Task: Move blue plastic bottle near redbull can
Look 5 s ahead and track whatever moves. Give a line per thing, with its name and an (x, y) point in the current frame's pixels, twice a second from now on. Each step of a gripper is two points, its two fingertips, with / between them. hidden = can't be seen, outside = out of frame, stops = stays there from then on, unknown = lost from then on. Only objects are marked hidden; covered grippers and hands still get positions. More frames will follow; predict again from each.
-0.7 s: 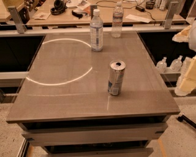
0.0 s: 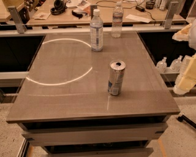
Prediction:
robot gripper: (178, 91)/(174, 37) (175, 85)/(178, 37) (170, 82)/(180, 41) (163, 76)/(179, 44) (152, 65)/(176, 41) (147, 63)/(172, 40) (134, 64)/(159, 42) (120, 59)/(145, 40) (107, 55)/(130, 37) (97, 53)/(120, 35) (90, 48)/(112, 32)

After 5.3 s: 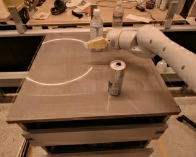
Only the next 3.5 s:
clear plastic bottle with blue and white label: (97, 32) (94, 31) (89, 32) (93, 32) (101, 30) (115, 34) (126, 43) (129, 51)
robot gripper: (86, 45)/(107, 30) (82, 42)/(99, 28) (82, 38)/(87, 31) (86, 37)/(91, 29) (95, 36)/(100, 27) (107, 41)/(112, 32) (118, 49)/(123, 40) (120, 57)/(125, 48)

